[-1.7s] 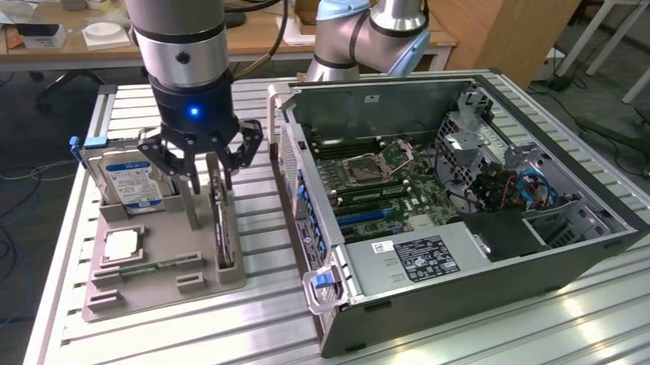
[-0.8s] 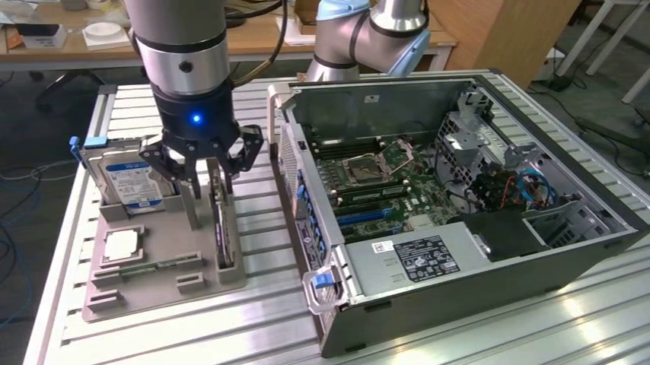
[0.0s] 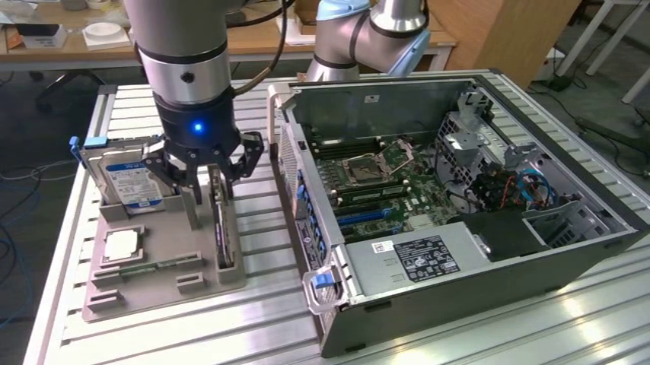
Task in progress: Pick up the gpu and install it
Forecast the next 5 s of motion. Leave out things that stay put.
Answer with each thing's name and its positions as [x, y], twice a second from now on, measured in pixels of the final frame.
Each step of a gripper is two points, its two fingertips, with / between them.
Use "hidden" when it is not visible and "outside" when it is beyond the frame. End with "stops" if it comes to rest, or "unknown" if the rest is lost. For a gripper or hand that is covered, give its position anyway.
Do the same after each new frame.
gripper: [229, 197]/[201, 202] [229, 201]/[202, 205] [230, 204]/[202, 208] [230, 207]/[203, 211] [231, 209]/[203, 214] [231, 211]/[204, 215] [231, 212]/[204, 217] [232, 214]/[205, 219] [232, 215]/[205, 220] stops

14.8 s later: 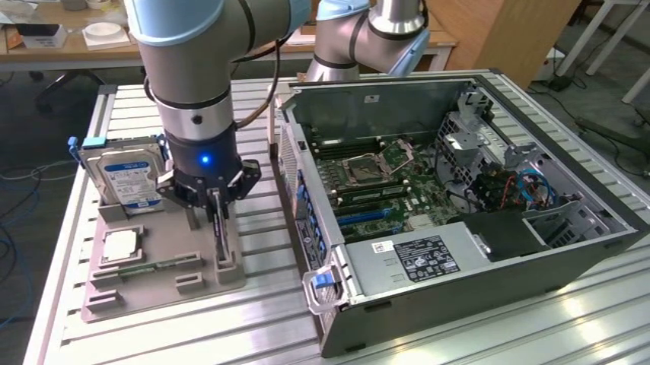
graphics card: [219, 222] [219, 220] [218, 218] [218, 216] [217, 215] [217, 213] [217, 212] [217, 210] [216, 209] stops
gripper: [224, 217]/[213, 219] [224, 215]/[212, 217] [223, 213]/[212, 215] [223, 211]/[211, 213] [223, 210]/[211, 212] [223, 209]/[211, 211] [222, 208]/[211, 210] [222, 207]/[210, 209] [222, 206]/[210, 208] stops

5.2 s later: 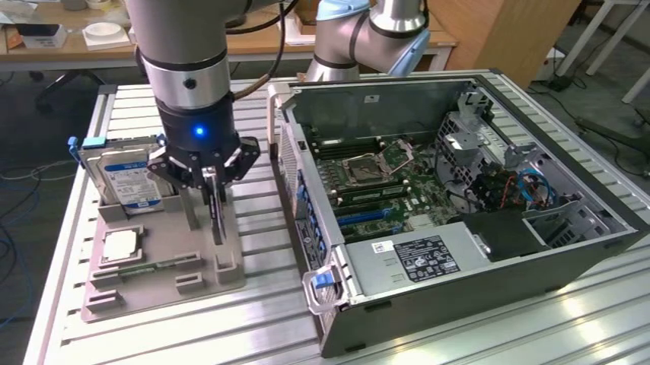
graphics card: [215, 204] [215, 200] [214, 196] [213, 193] [213, 189] [212, 185] [212, 182] [211, 179] [210, 176] [210, 172] [209, 169]
gripper: [221, 200]/[209, 202] [221, 198]/[208, 200] [220, 194]/[207, 196] [219, 191]/[207, 193] [219, 186]/[206, 188] [218, 184]/[205, 186] [218, 181]/[204, 183] [217, 177]/[204, 179] [216, 174]/[203, 176] [216, 172]/[202, 173] [215, 168]/[202, 170]

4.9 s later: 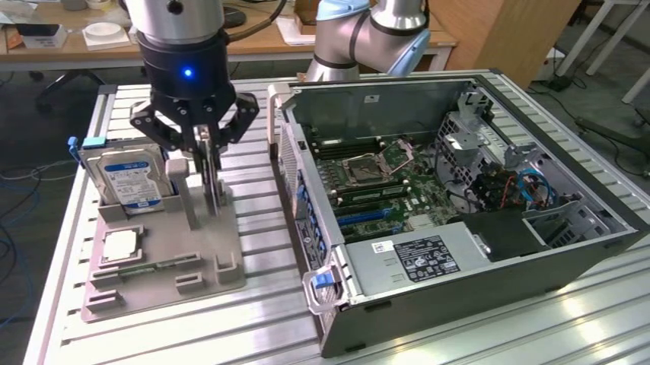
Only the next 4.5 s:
graphics card: [209, 169] [209, 166] [208, 161] [206, 157] [206, 153] [205, 148] [204, 144] [204, 140] [203, 136] [201, 131]
gripper: [215, 169]/[202, 171] [215, 166]/[201, 168] [214, 162]/[200, 164] [214, 158]/[199, 160] [213, 154]/[199, 156] [212, 150]/[198, 152] [211, 146]/[197, 148] [211, 144]/[196, 146] [211, 142]/[196, 143] [210, 137]/[194, 139]

